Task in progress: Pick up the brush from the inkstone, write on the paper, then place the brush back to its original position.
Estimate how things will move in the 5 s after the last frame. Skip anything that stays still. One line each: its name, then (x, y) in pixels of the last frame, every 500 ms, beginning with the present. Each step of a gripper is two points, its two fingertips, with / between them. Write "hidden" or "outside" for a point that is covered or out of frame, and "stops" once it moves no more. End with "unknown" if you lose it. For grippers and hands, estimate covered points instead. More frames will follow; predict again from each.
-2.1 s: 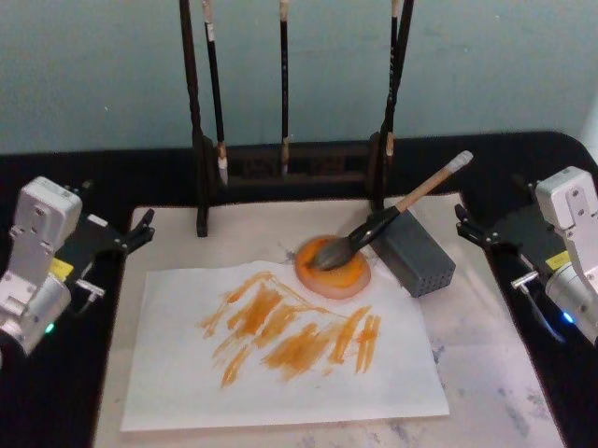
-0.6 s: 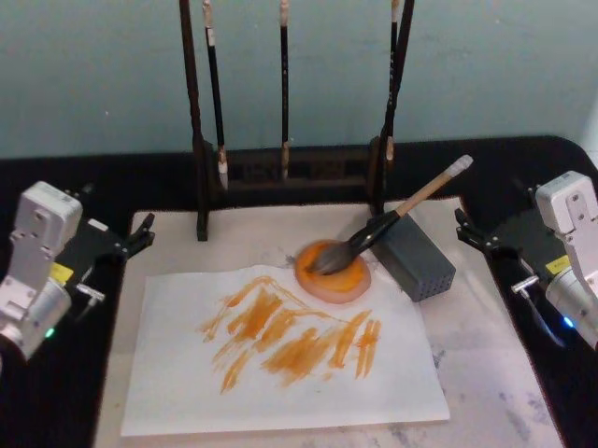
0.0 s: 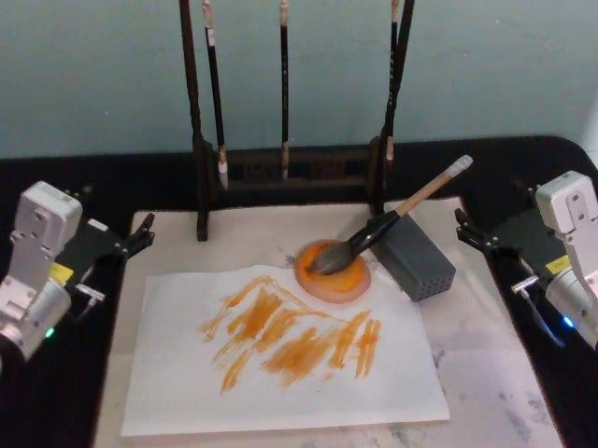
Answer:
robot's right gripper: (459, 208)/(511, 177) (458, 208)/(511, 177) (448, 209)/(500, 184) (446, 194)/(492, 191) (443, 178)/(476, 196) (428, 165)/(455, 193) (423, 158)/(446, 188) (415, 158)/(439, 186) (412, 158)/(437, 185) (414, 159)/(435, 183) (420, 166)/(430, 177)

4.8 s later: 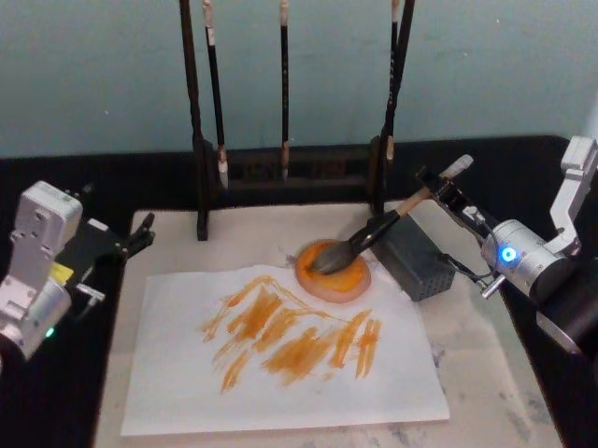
large wooden-handled calligraphy brush: (385, 218) (385, 218) (385, 217) (385, 190) (384, 190) (383, 196) (381, 203) (401, 231) (412, 258) (414, 276) (416, 284)
robot's right gripper: (417, 163)/(432, 180) (424, 170)/(428, 175) (424, 168)/(428, 173) (417, 134)/(423, 138) (397, 106)/(404, 106) (377, 126)/(386, 121) (377, 153)/(385, 146) (397, 186)/(404, 178) (403, 217)/(410, 207) (404, 233)/(411, 223) (404, 242)/(411, 232)

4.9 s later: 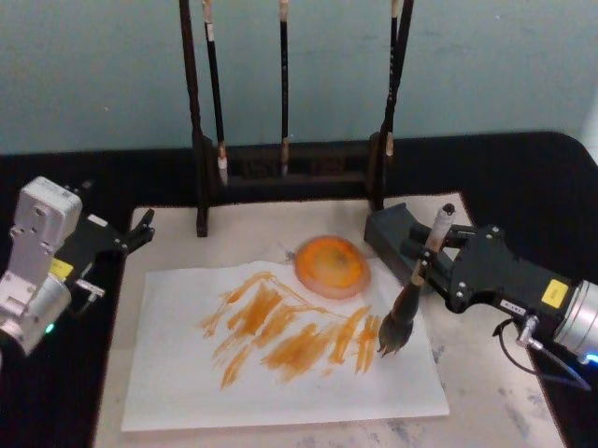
large wooden-handled calligraphy brush: (417, 283) (413, 290) (410, 286) (405, 277) (402, 267) (397, 258) (398, 244) (406, 212) (409, 180) (401, 171) (400, 176)
robot's right gripper: (405, 241)/(412, 230) (400, 249)/(406, 239) (399, 239)/(406, 229) (391, 227)/(398, 217) (387, 218)/(394, 208) (382, 210)/(389, 200) (382, 201)/(388, 192) (398, 169)/(406, 160) (418, 124)/(427, 119) (423, 109)/(429, 109) (437, 121)/(441, 125)

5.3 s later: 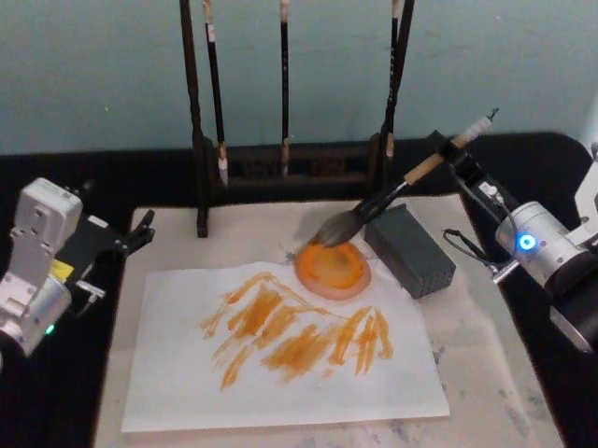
large wooden-handled calligraphy brush: (399, 186) (397, 203) (395, 209) (391, 215) (389, 219) (388, 219) (388, 217) (383, 220) stops
robot's right gripper: (437, 137)/(441, 142) (438, 155)/(441, 160) (438, 162)/(441, 168) (432, 168)/(435, 174) (429, 173)/(432, 178) (428, 175)/(432, 180) (428, 174)/(432, 180) (422, 165)/(435, 187) (419, 161)/(439, 193) (421, 163)/(441, 194) (432, 185)/(459, 209)

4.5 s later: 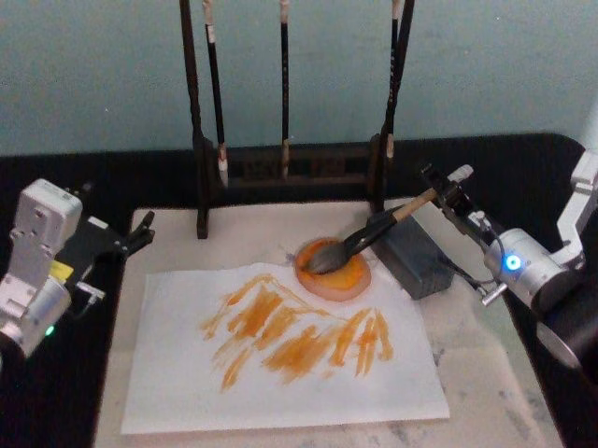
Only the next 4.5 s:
robot's right gripper: (421, 163)/(441, 194) (432, 185)/(459, 209) (405, 193)/(457, 188) (386, 210)/(441, 190) stops

